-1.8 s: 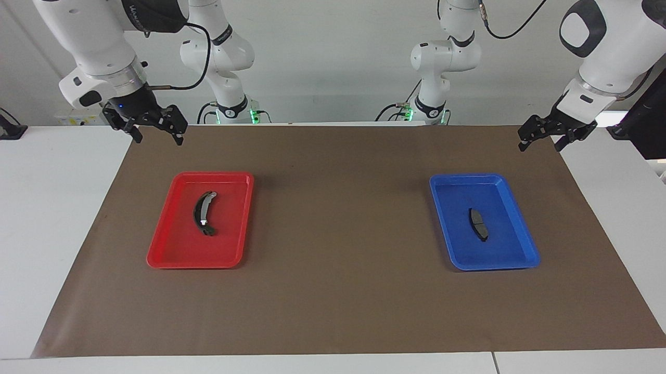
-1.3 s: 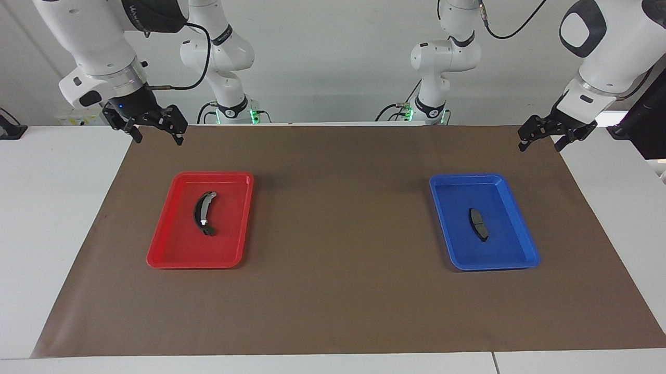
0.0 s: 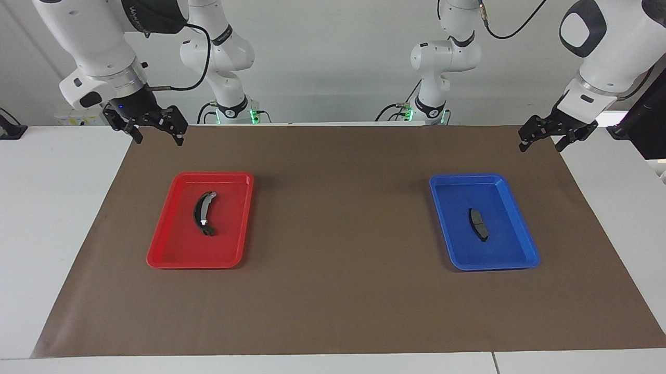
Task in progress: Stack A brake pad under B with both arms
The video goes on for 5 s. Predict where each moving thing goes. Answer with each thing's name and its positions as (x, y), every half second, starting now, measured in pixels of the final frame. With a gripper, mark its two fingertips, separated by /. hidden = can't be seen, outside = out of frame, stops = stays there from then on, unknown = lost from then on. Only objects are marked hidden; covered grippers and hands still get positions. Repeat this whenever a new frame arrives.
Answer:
small dark brake pad: (479, 224) (479, 224) (479, 224) (479, 224) (479, 224) (484, 223) (478, 221) (417, 218) (370, 217) (356, 217) (355, 217)
robot's left gripper: (525, 149)/(559, 148) (515, 157)/(549, 157) (490, 187)/(520, 186) (470, 212)/(497, 210) (466, 225)/(490, 222) (475, 225)/(486, 224) (476, 219)/(488, 218) (399, 214)/(412, 215) (358, 216)/(370, 216) (347, 217)/(359, 217) (346, 218)/(368, 218)
robot's right gripper: (141, 140)/(179, 142) (141, 140)/(179, 143) (141, 140)/(179, 143) (141, 141)/(179, 143) (140, 141)/(178, 143) (131, 142)/(169, 145) (144, 156)/(181, 158) (183, 206)/(214, 205) (188, 220)/(217, 218) (193, 220)/(215, 218) (199, 218)/(211, 217)

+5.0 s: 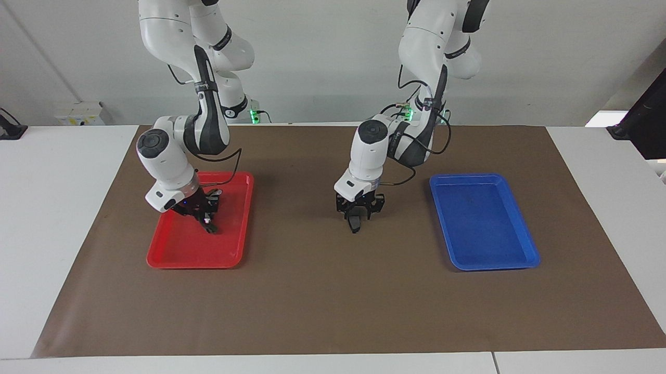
curved grey brake shoe: (208, 212) (236, 211) (301, 215) (330, 212) (352, 210) stops
robot's left gripper: (346, 218)/(366, 218) (393, 210)/(423, 209) (476, 188)/(510, 190) (517, 153)/(551, 154) (523, 143)/(558, 144) (528, 145)/(562, 145) stops
robot's right gripper: (199, 218)/(211, 217) (220, 220)/(233, 217) (292, 221)/(305, 219) (330, 216)/(342, 214) (340, 217)/(352, 215) (342, 220)/(354, 218) (343, 221)/(355, 219) (343, 221)/(355, 219) (334, 221)/(362, 217) (274, 228)/(306, 229) (200, 204)/(233, 210)

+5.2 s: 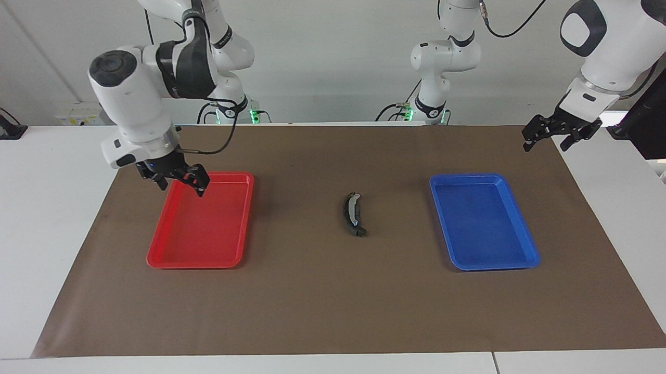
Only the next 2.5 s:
robot's right gripper: (167, 188)/(201, 194) (135, 138)/(171, 144) (142, 139)/(179, 143) (128, 138)/(165, 142) (133, 138)/(171, 141) (139, 138)/(177, 141)

